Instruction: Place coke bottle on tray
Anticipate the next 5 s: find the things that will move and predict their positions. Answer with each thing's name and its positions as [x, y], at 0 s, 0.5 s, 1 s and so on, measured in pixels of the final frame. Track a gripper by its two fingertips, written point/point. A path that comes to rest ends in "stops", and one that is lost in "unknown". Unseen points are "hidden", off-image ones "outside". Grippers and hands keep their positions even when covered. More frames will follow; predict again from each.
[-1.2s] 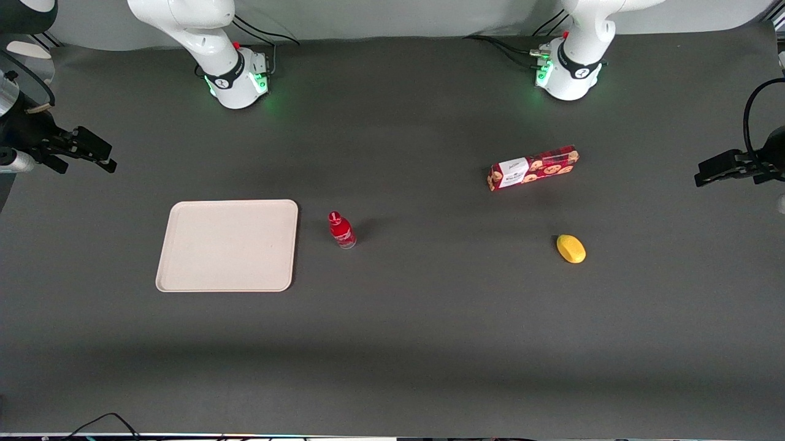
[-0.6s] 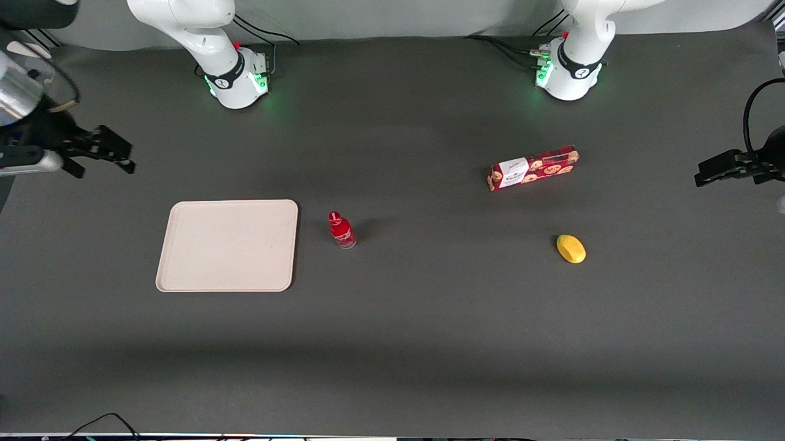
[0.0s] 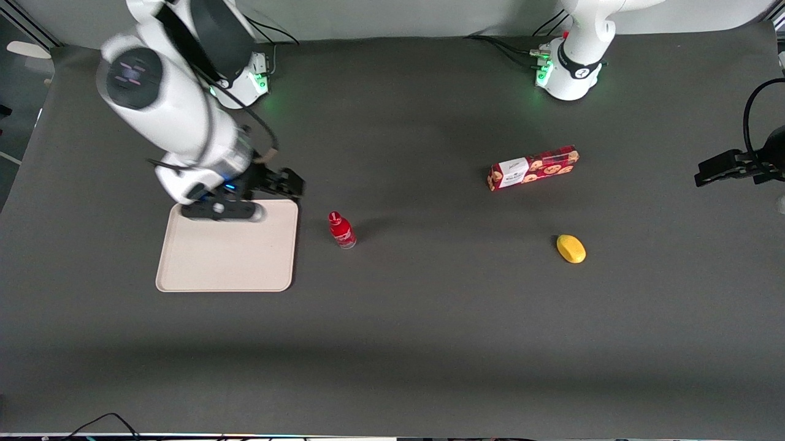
red coke bottle: [342, 230] [342, 230] [342, 230] [342, 230] [342, 230] [337, 229] [284, 218] [176, 216] [157, 231] [166, 241] [168, 244]
gripper: [250, 197]/[293, 197] [314, 224]/[353, 226] [321, 221]/[357, 222] [319, 222]/[350, 222] [329, 225]/[343, 225] [329, 225]/[340, 226] [262, 209]/[276, 208] [137, 209]/[151, 205] [132, 225]/[144, 220] [143, 237]/[154, 233] [131, 242]/[158, 233]

